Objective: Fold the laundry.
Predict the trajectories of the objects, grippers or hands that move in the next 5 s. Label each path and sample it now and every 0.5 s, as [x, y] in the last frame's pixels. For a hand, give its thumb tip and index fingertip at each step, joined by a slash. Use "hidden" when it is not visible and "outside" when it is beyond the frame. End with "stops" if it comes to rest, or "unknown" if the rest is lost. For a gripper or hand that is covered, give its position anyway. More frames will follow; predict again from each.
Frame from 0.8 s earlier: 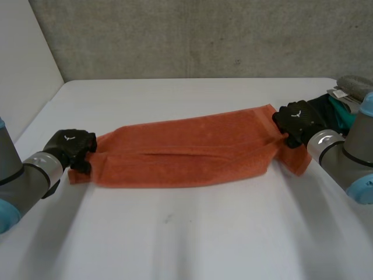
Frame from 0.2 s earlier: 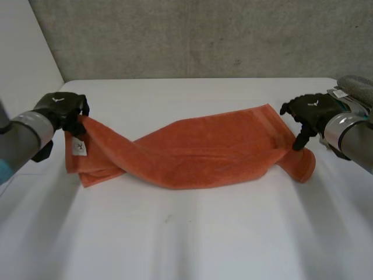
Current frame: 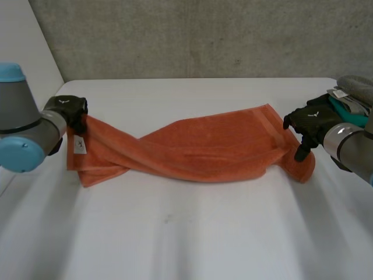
orange towel: [192, 148] [194, 149] [194, 147] [194, 145] [197, 145] [220, 118] [243, 90] [232, 84] [236, 91] [216, 110] [183, 102]
left robot hand: [83, 129]/[85, 116] [77, 143]/[86, 107] [77, 161]/[90, 132] [79, 168]/[92, 148] [80, 166]/[92, 147] [97, 152]/[106, 123] [113, 138]/[120, 99] [141, 141]/[147, 100] [140, 132]/[143, 112] [106, 110]/[109, 103] [75, 92]/[80, 89]
right robot hand: [299, 158]/[286, 127] [311, 201]/[288, 177] [306, 180]/[284, 159] [302, 159]/[282, 139] [299, 139]/[293, 130] [299, 86]/[293, 77] [299, 33]/[293, 25] outside outside outside [308, 70]/[304, 59]

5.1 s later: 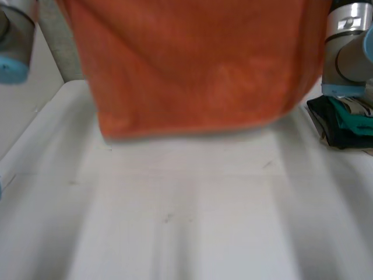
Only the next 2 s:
orange towel: [195, 58] [189, 101] [186, 125] [185, 129] [185, 129]
left robot hand: outside outside [83, 160]/[91, 143] [95, 166]/[104, 139] [103, 164]/[108, 139]
right robot hand: outside outside [301, 141]/[296, 130] [306, 142]/[302, 130] [308, 140]/[304, 128]

